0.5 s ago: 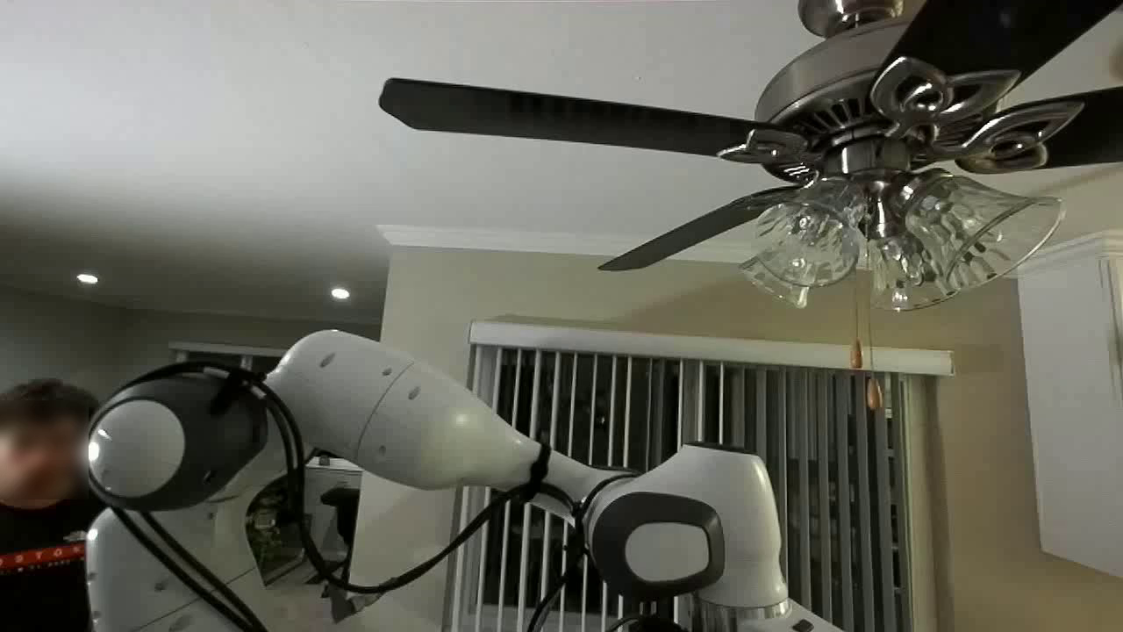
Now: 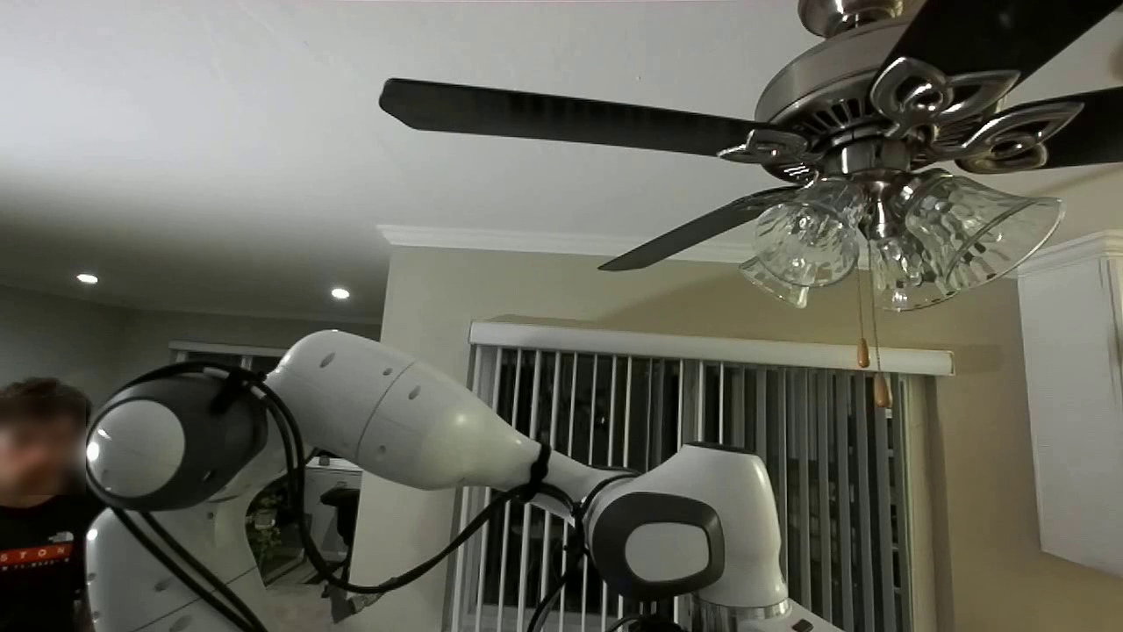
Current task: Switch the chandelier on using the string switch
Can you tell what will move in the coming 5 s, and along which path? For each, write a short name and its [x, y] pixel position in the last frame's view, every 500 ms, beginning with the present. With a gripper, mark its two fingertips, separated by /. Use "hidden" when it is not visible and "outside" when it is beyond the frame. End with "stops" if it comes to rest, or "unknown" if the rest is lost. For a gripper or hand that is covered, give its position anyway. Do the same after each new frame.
gripper: outside outside [719, 610]/[679, 582] [711, 476]/[674, 463] [725, 461]/[689, 447] [733, 437]/[696, 425] [763, 412]/[727, 403] [792, 387]/[757, 382] [823, 370]/[788, 368] [858, 370]/[822, 368] [857, 370]/[821, 367]

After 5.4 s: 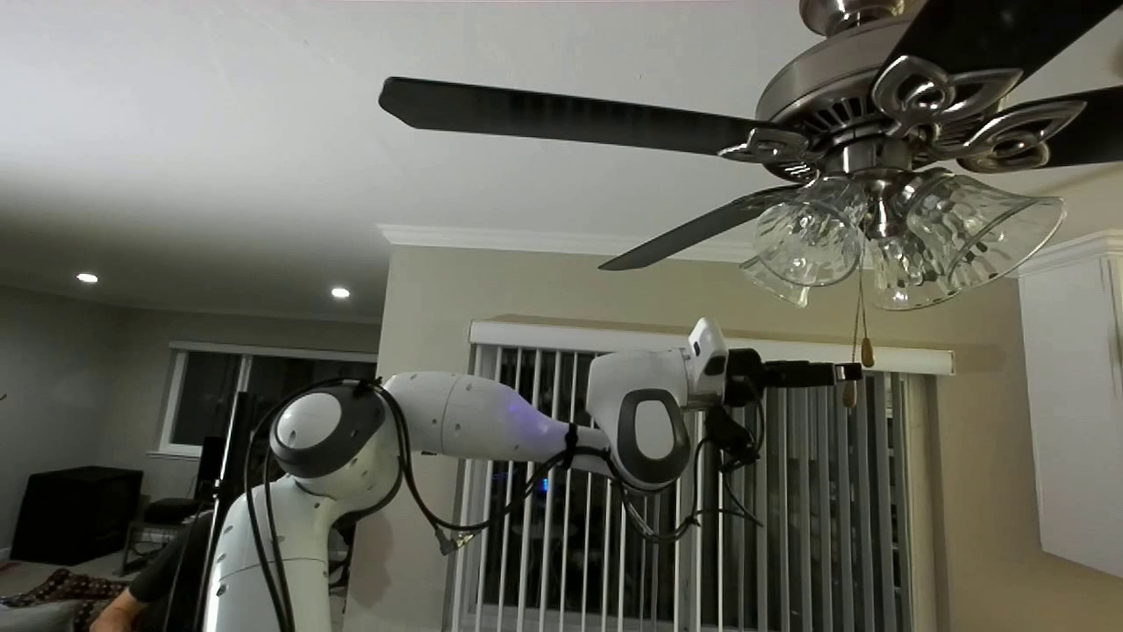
long pull chain with wooden knob: [856, 327] [883, 327] [884, 327] [883, 327] [880, 327] [876, 327] [869, 327] [874, 327] [871, 327] [874, 327] [885, 351]
gripper: [861, 371]/[824, 369] [897, 377]/[859, 380] [910, 368]/[878, 375] [910, 361]/[873, 373] [908, 359]/[869, 373] [904, 366]/[864, 382] [906, 375]/[866, 390] [908, 384]/[884, 392] [902, 388]/[897, 389] [906, 389]/[902, 390] [927, 432]/[922, 433]

